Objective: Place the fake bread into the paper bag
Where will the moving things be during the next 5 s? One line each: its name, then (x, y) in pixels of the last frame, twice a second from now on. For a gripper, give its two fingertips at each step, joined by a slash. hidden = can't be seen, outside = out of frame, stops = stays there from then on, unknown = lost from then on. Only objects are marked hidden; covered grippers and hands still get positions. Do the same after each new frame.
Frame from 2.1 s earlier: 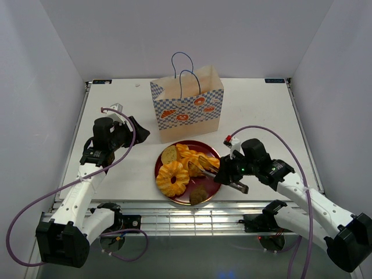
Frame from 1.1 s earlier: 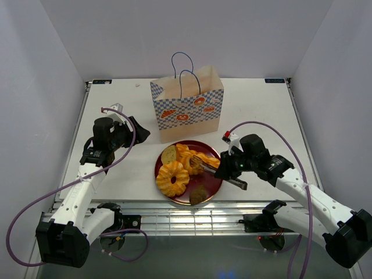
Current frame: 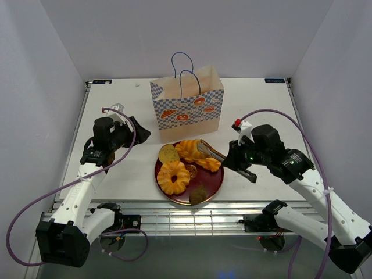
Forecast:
croissant: (191, 150) (198, 116) (205, 78) (202, 65) (195, 71) (189, 77) hidden hidden hidden hidden hidden
metal tongs: (227, 162) (232, 137) (236, 108) (233, 94) (227, 95) (222, 95) (224, 94) (234, 107) (237, 133) (227, 157) (218, 167)
robot's right gripper: (222, 163)/(226, 161) (231, 140)/(234, 139) (238, 108)/(243, 106) (223, 93)/(228, 91) (218, 97)/(221, 95) (216, 98)/(222, 95) (217, 98)/(226, 94) (228, 111)/(239, 109) (231, 134)/(239, 132) (222, 160)/(229, 157) (215, 172)/(222, 167)

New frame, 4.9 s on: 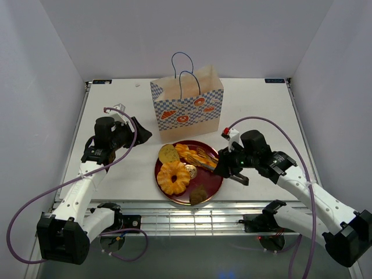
long twisted bread: (198, 158) (197, 158) (196, 158) (196, 157) (195, 156) (194, 156) (195, 154) (197, 148) (200, 142) (192, 135) (183, 112)
metal tongs: (218, 167) (219, 165) (217, 166) (215, 166) (214, 166) (214, 165) (215, 161) (219, 158) (223, 156) (220, 149) (217, 131)
robot's right gripper: (214, 171)/(221, 166) (215, 169)/(222, 163) (212, 173)/(219, 166) (212, 169)/(219, 163) (213, 170)/(217, 166) (212, 168)/(215, 165) (211, 163)/(214, 160) (216, 159)/(218, 156) (220, 156)/(222, 153) (216, 152)/(219, 150) (214, 132)/(217, 129)

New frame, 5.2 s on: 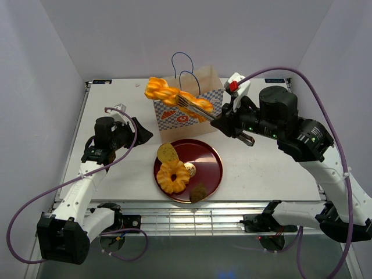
long twisted bread: (179, 99) (193, 69) (200, 68) (194, 80) (195, 76) (192, 73) (186, 73) (184, 75) (188, 81) (187, 80) hidden
metal tongs: (215, 120) (223, 96) (227, 93) (222, 100) (223, 95) (221, 91) (215, 89) (213, 91) (216, 97) (216, 94) (222, 91)
robot's right gripper: (211, 122)/(214, 119) (217, 96)/(221, 94) (224, 93)/(227, 91) (217, 103)/(220, 101) (219, 97)/(221, 95) (217, 93)/(219, 91) (213, 89)/(215, 86) (208, 91)/(210, 89) (212, 98)/(215, 96) (213, 98)/(218, 94) (216, 92)/(222, 87)

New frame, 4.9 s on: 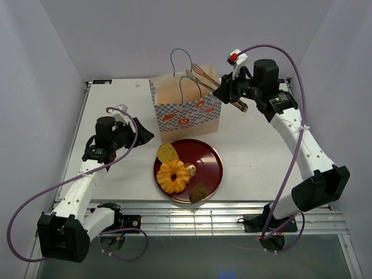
yellow bread slice: (167, 153) (167, 153) (167, 153) (167, 153) (167, 153) (167, 153) (167, 153) (166, 153) (169, 139) (171, 121) (165, 82)
metal tongs: (218, 88) (234, 97) (242, 119) (231, 150) (212, 165) (203, 161) (199, 162) (196, 160) (199, 150) (207, 137) (202, 104)
robot's left gripper: (142, 138)/(153, 135) (142, 138)/(153, 135) (141, 137)/(153, 134) (141, 137)/(152, 134) (141, 137)/(152, 134) (141, 138)/(153, 135) (142, 138)/(153, 135) (142, 138)/(153, 135) (142, 138)/(153, 135) (136, 134)/(148, 131) (134, 134)/(147, 131)
robot's right gripper: (214, 92)/(220, 88) (229, 94)/(236, 90) (236, 121)/(243, 118) (225, 156)/(231, 152) (207, 167)/(212, 164) (199, 164)/(203, 161) (194, 164)/(198, 162) (193, 162)/(194, 162) (196, 149)/(197, 149) (205, 141)/(206, 140) (199, 101)/(200, 100)

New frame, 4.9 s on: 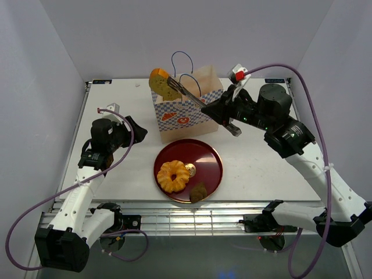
yellow bread slice: (165, 84) (163, 73) (166, 74) (169, 84) hidden hidden hidden hidden hidden hidden hidden
metal tongs: (204, 106) (197, 93) (196, 92) (200, 96) (202, 96) (217, 80) (247, 99) (253, 133) (247, 138) (244, 141) (242, 143)
robot's right gripper: (202, 108)/(203, 107) (191, 93)/(192, 92) (198, 84)/(199, 83) (198, 100)/(199, 99) (198, 99)/(203, 96) (213, 83)/(220, 80) (242, 99)/(250, 98) (248, 135)/(255, 135) (242, 137)/(250, 138) (238, 141)/(248, 142) (236, 143)/(247, 144)

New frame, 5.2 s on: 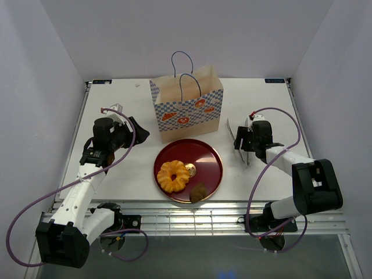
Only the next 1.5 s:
robot's left gripper: (137, 136)/(149, 132) (137, 136)/(149, 132) (130, 133)/(142, 129) (120, 129)/(134, 124)
robot's right gripper: (235, 143)/(248, 144) (234, 142)/(248, 143) (240, 127)/(258, 129) (248, 117)/(266, 120)

